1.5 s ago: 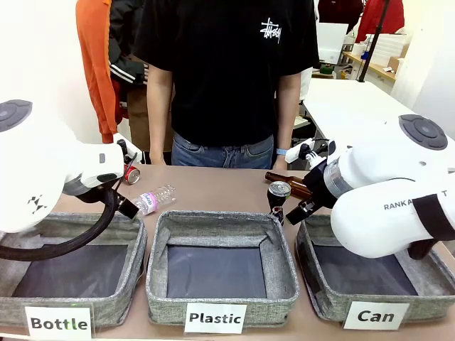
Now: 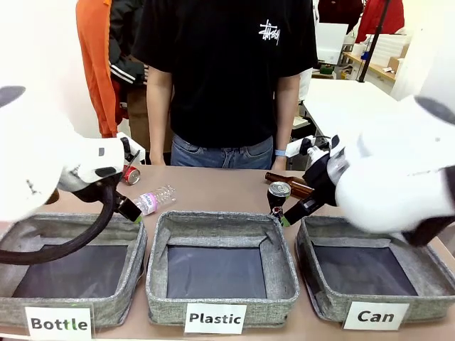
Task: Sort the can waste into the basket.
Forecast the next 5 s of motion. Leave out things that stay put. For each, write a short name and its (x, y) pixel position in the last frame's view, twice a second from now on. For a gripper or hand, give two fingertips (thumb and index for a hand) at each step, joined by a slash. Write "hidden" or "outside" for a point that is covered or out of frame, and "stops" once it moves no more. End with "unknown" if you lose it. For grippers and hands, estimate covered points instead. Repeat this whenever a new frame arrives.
brown glass bottle: (41, 174) (41, 174) (41, 174) (41, 174) (41, 174) (45, 172) (88, 156) (132, 151) (123, 186) (81, 246) (79, 268)
left gripper: (139, 221)/(131, 220) (113, 206)/(102, 203) outside outside outside outside outside outside outside outside outside
right gripper: (283, 224)/(281, 220) (332, 202)/(333, 198) outside outside outside outside (412, 193)/(417, 192) (386, 203)/(389, 194) (354, 207)/(356, 188) (332, 200)/(332, 177) (311, 203)/(305, 181)
hand on the left: (165, 175)/(159, 184) (165, 175)/(159, 184) (162, 173)/(155, 182) (134, 170)/(122, 177) (70, 172)/(34, 176) (59, 181)/(31, 186) (103, 164)/(79, 172) (146, 147)/(121, 168) (137, 172)/(110, 197) (104, 228)/(69, 243) (121, 227)/(92, 241)

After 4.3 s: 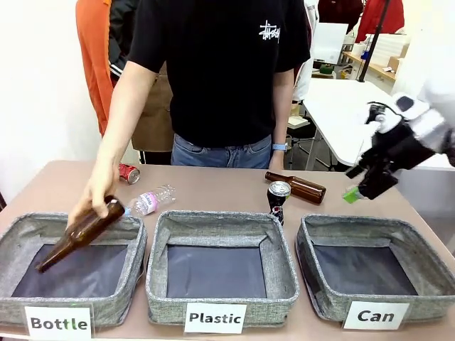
black Pepsi can: (277, 203) (277, 203) (277, 203) (277, 203) (277, 203) (277, 203) (277, 203) (275, 201) (274, 198) (292, 207) (327, 224)
brown glass bottle: (84, 232) (77, 268) (82, 269) (87, 270) stops
large clear plastic bottle: (370, 164) (370, 164) (370, 164) (370, 164) (370, 164) (370, 164) (370, 164) (370, 164) (370, 164) (370, 164) (342, 161)
right gripper: (345, 199)/(347, 175) (313, 202)/(309, 178) (308, 205)/(300, 184) (304, 209)/(291, 190) (294, 218)/(286, 198) (282, 218)/(278, 197) (275, 214)/(273, 195) (271, 210)/(271, 193) (269, 207)/(269, 190) (289, 222)/(289, 201) (329, 246)/(327, 220)
hand on the left: (104, 215)/(68, 229) (105, 248)/(70, 264) (146, 197)/(124, 206) (186, 146)/(178, 149) (170, 169)/(164, 178) (158, 169)/(151, 177) (161, 168)/(154, 177) (164, 169)/(157, 178) (174, 170)/(167, 179) stops
hand on the right: (269, 173)/(275, 182) (273, 170)/(279, 179) (279, 172)/(285, 181) (285, 174)/(291, 183) (257, 172)/(262, 180) (255, 170)/(262, 178) (257, 169)/(263, 178) (264, 165)/(268, 173) (276, 157)/(275, 163) (319, 154)/(330, 160) (319, 148)/(328, 160)

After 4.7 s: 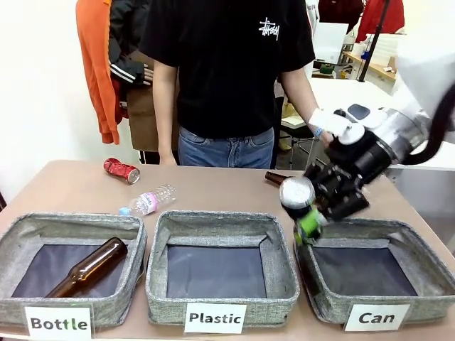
black Pepsi can: (301, 212) (344, 233) (387, 254) (421, 271) (454, 203) (431, 200) (401, 222) (375, 263) stops
large clear plastic bottle: (370, 164) (323, 159) (276, 154) (239, 157) (235, 194) (227, 252) (222, 278) (220, 274) stops
right gripper: (299, 230)/(299, 207) (349, 256)/(346, 229) (399, 281)/(393, 251) (439, 302)/(430, 269) outside (420, 217)/(418, 192) (420, 221)/(414, 191) (420, 226)/(407, 189) (419, 225)/(408, 194) (418, 200)/(405, 197) (415, 191)/(399, 197)
hand on the left: (176, 170)/(169, 180) (177, 170)/(169, 179) (177, 170)/(170, 179) (177, 170)/(170, 179) (175, 167)/(167, 177) (173, 168)/(166, 176) (172, 169)/(165, 178) (170, 170)/(163, 180) (167, 169)/(160, 178) stops
hand on the right: (340, 153)/(357, 159) (305, 145)/(309, 160) (269, 138)/(262, 161) (243, 140)/(222, 167) (241, 175)/(218, 200) (243, 185)/(218, 212) (242, 166)/(225, 186) (235, 139)/(238, 148) (253, 165)/(258, 174) (254, 171)/(259, 180) (254, 172)/(260, 181)

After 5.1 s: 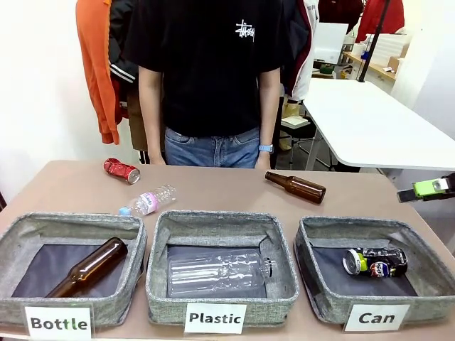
small pink-labelled water bottle: (149, 202) (149, 202) (149, 202) (149, 202) (149, 202) (152, 193) (175, 166) (197, 169) (212, 211) (219, 246) (220, 252)
left gripper: outside outside outside outside outside outside outside outside (36, 175)/(21, 190) (42, 172)/(26, 179) (49, 169)/(31, 173)
hand on the left: (166, 168)/(159, 178) (169, 169)/(162, 178) (187, 159)/(180, 168) (191, 164)/(180, 172) (176, 191)/(152, 200) (163, 193)/(142, 212) (171, 162)/(163, 186) (187, 167)/(172, 200) (197, 179)/(171, 215) (201, 177)/(180, 211) (210, 162)/(200, 180)
hand on the right: (255, 173)/(260, 181) (257, 172)/(263, 180) (266, 173)/(271, 182) (272, 174)/(277, 183) (273, 174)/(278, 183) (274, 174)/(279, 183) (272, 175)/(277, 184) (273, 175)/(277, 183) (273, 174)/(278, 183) (272, 174)/(277, 183) (268, 175)/(273, 183)

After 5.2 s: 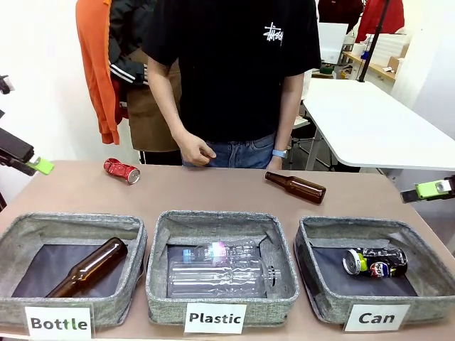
brown glass bottle: (297, 188) (297, 188) (297, 188) (297, 188) (297, 188) (297, 188) (297, 188) (297, 188) (295, 189) (288, 182) (271, 162)
left gripper: (51, 169)/(33, 173) (80, 121)/(49, 131) (105, 136)/(73, 138) (119, 151)/(89, 150) (122, 159)/(100, 152) (80, 164)/(89, 153) (104, 152)/(112, 139) (103, 154)/(113, 141) (106, 158)/(119, 144) (110, 165)/(124, 150) (116, 176)/(128, 161)
hand on the left: (215, 156)/(208, 161) (176, 169)/(170, 178) (173, 169)/(166, 178) (169, 169)/(162, 178) (172, 169)/(165, 178) (183, 170)/(176, 178) (195, 170)/(188, 180) stops
hand on the right: (266, 175)/(271, 183) (256, 173)/(261, 181) (250, 171)/(255, 180) (251, 172)/(257, 181) (252, 171)/(258, 180) (259, 171)/(265, 180) (259, 156)/(259, 163) (279, 162)/(293, 184) (285, 171)/(290, 194) (283, 170)/(282, 192) (270, 155)/(265, 173)

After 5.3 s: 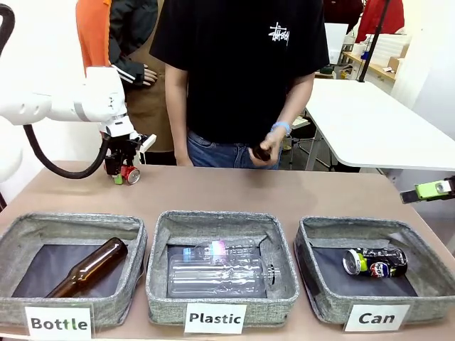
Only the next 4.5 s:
crushed red can: (122, 171) (121, 171) (117, 167) (93, 148) (51, 145) hidden hidden hidden (6, 135) (99, 128)
brown glass bottle: (261, 151) (245, 115) (242, 116) (235, 124) (203, 142) (117, 198) (77, 240) (61, 266) (65, 264) (67, 266)
left gripper: (119, 183)/(130, 167) (119, 183)/(127, 167) (117, 178)/(122, 163) (95, 158)/(97, 142) (52, 158)/(51, 139) outside outside outside (6, 154)/(11, 129) (102, 142)/(101, 119)
right gripper: (417, 191)/(401, 197) (417, 191)/(401, 197) (417, 191)/(401, 197) (417, 191)/(401, 197) (417, 191)/(401, 197) (417, 191)/(401, 197) (417, 191)/(401, 197) (417, 191)/(401, 197) (417, 191)/(401, 197) (429, 188)/(415, 194)
hand on the left: (193, 170)/(186, 180) (206, 164)/(199, 171) (229, 128)/(228, 151) (236, 116)/(235, 143) (213, 135)/(197, 155) (139, 187)/(100, 203) (99, 225)/(60, 243) (91, 238)/(62, 257) (156, 184)/(143, 194) (169, 167)/(162, 175)
hand on the right: (262, 146)/(255, 161) (246, 103)/(233, 123) (244, 105)/(233, 129) (245, 120)/(236, 139) (258, 154)/(258, 165) (265, 171)/(271, 179) (266, 169)/(272, 175) (266, 168)/(272, 172) (256, 170)/(262, 178) (250, 170)/(256, 179)

